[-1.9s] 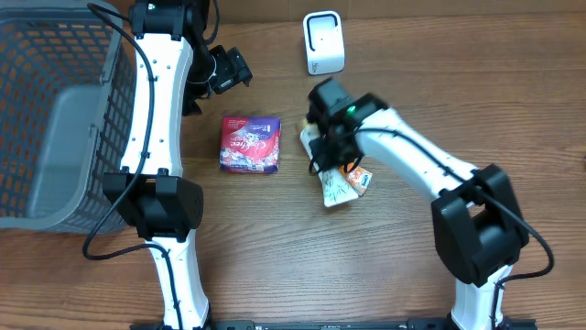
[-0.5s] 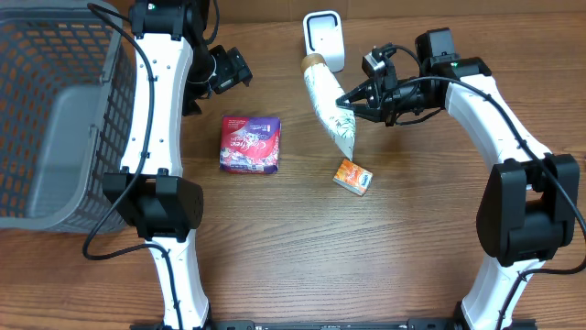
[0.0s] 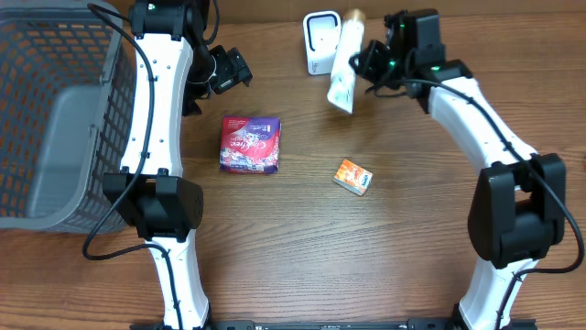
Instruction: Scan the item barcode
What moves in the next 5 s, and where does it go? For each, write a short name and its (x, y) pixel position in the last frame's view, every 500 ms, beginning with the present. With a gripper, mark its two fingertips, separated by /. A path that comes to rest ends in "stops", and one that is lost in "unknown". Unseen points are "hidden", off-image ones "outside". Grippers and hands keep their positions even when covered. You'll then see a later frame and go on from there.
white tube with gold cap: (346, 62) (316, 40) (323, 49) (358, 44) (387, 71) (382, 72) (383, 72) (435, 82) (520, 105) (581, 136) (584, 143)
robot's right gripper: (352, 58)/(352, 58) (326, 41)/(326, 41) (328, 46)/(328, 46) (395, 9)/(395, 9) (489, 13)/(503, 22) (372, 58)/(402, 66) (379, 66)/(401, 71) (401, 75)/(403, 76) (530, 106)/(532, 108) outside outside

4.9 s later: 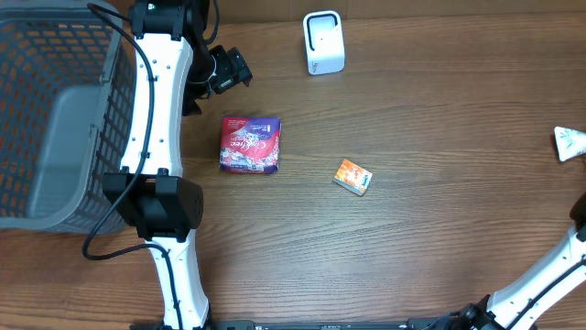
small orange tissue pack: (353, 177) (353, 177) (353, 177) (355, 177) (359, 177) (356, 174) (353, 171) (342, 167) (326, 163) (325, 165) hidden
robot's right gripper: outside (566, 15)/(576, 40) (374, 122)/(403, 119) (344, 180)/(369, 163) (352, 176)/(368, 166) (345, 142)/(376, 133) (337, 169)/(357, 159) (355, 165)/(358, 163) (310, 151)/(310, 151) (308, 170)/(325, 163) (322, 172)/(338, 166)

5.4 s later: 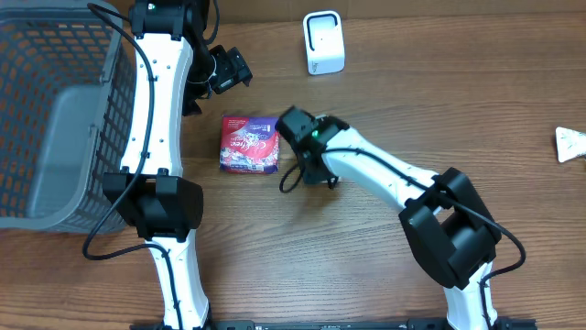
small orange tissue pack: (324, 166) (295, 169) (326, 172) (326, 172) (326, 172) (328, 162) (342, 124) (353, 113) (363, 101) hidden (330, 21)
robot's right gripper: (327, 167)/(329, 166) (300, 170)/(300, 170) (362, 166)/(373, 173) (331, 159)/(351, 160) (329, 175)/(343, 176) (330, 172)/(330, 172) (353, 126)/(353, 126) (357, 123)/(357, 123) (370, 77)/(370, 77) (337, 15)/(338, 15) (341, 20)/(341, 20)

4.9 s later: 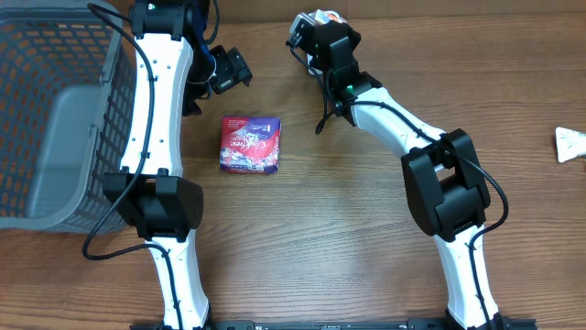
small orange tissue pack: (330, 21) hidden hidden hidden hidden (570, 180) stops
red and purple Carefree pack: (250, 145) (250, 145) (250, 145) (250, 145) (250, 145) (250, 145) (250, 145) (250, 145) (251, 145) (302, 142) (373, 130)
robot's right gripper: (334, 28)/(334, 28) (494, 47)/(494, 47) outside outside outside (569, 153)/(577, 172) (416, 83)/(439, 106) (265, 127)/(291, 137) (257, 149)/(280, 155) (323, 148)/(327, 149) (375, 122)/(398, 124)

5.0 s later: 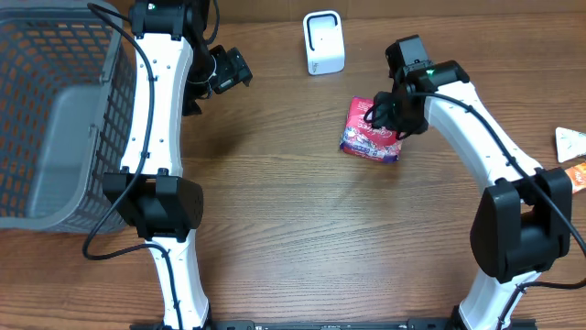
red and purple Carefree pack: (373, 130) (376, 128) (375, 128) (339, 145) (317, 159) (328, 162) (339, 166) (332, 139) (340, 97) (369, 120) (382, 146)
robot's right gripper: (375, 122)/(398, 124) (329, 150)/(367, 136) (359, 143)/(365, 141) (313, 128)/(318, 128) (338, 143)/(347, 150) (379, 128)/(411, 134) (350, 166)/(372, 157) (353, 158)/(353, 158) (349, 57)/(349, 57) (382, 118)/(385, 119) (356, 131)/(397, 126)

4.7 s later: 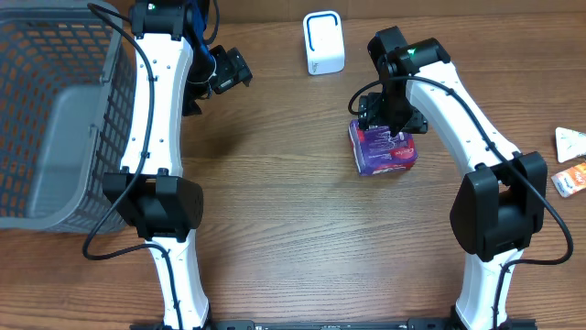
red and purple Carefree pack: (382, 146) (382, 146) (385, 143) (363, 148) (291, 157) (287, 186) (287, 186) (287, 186) (291, 181) (301, 175) (314, 168)
robot's right gripper: (369, 129)/(407, 131) (331, 157)/(369, 142) (362, 160)/(379, 153) (349, 147)/(349, 147) (310, 141)/(310, 141) (353, 145)/(360, 146) (273, 202)/(305, 169) (272, 224)/(291, 198) (294, 200)/(295, 200) (295, 150)/(295, 150) (365, 157)/(381, 165)

